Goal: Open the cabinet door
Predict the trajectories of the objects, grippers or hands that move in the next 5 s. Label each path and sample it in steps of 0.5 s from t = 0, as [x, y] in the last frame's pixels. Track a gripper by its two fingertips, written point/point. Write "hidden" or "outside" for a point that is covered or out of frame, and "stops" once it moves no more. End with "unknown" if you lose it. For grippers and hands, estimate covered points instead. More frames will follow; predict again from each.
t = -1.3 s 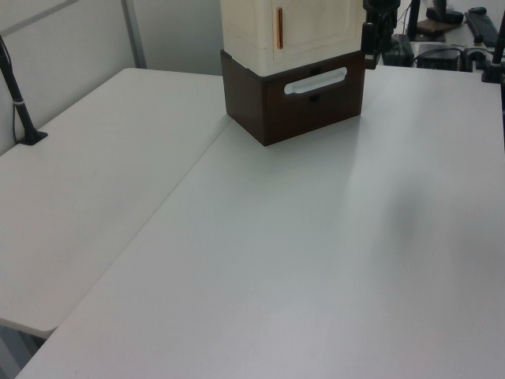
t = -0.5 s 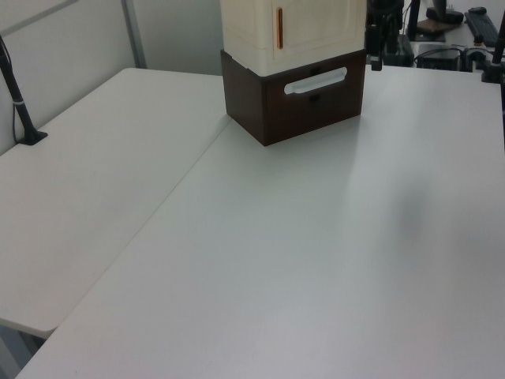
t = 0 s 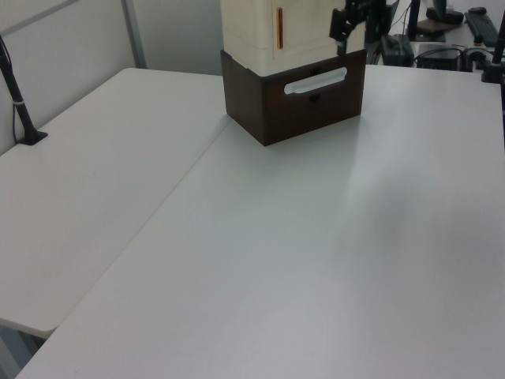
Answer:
cream cabinet door with copper handle: [316, 18] [316, 18] [316, 18] [316, 18] [316, 18] [316, 18] [316, 18] [316, 18] [318, 19] [323, 21] [331, 23]
gripper: [368, 42]/[342, 54] [333, 24]/[304, 29] [307, 20]/[278, 24] [299, 1]/[272, 3] [288, 18]/[263, 22] [286, 19]/[265, 23] [283, 23]/[270, 25] [282, 23]/[274, 24] [293, 27]/[285, 29] [306, 31]/[297, 34] [335, 41]/[312, 56]

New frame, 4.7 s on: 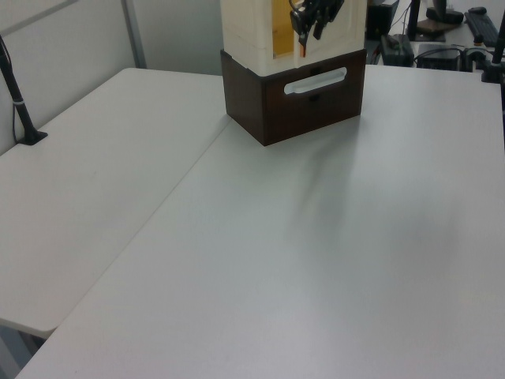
cream cabinet door with copper handle: [327, 22] [334, 24] [338, 24] [338, 24] [337, 24] [333, 24] [333, 24] [337, 24] [369, 22] [399, 17] [399, 17]
gripper: [316, 37]/[303, 43] [338, 38]/[314, 53] [318, 16]/[294, 27] outside/[282, 2] outside/[313, 12] [350, 5]/[340, 23] outside outside/[296, 4] [347, 15]/[345, 33] [352, 25]/[346, 41] [357, 50]/[347, 65]

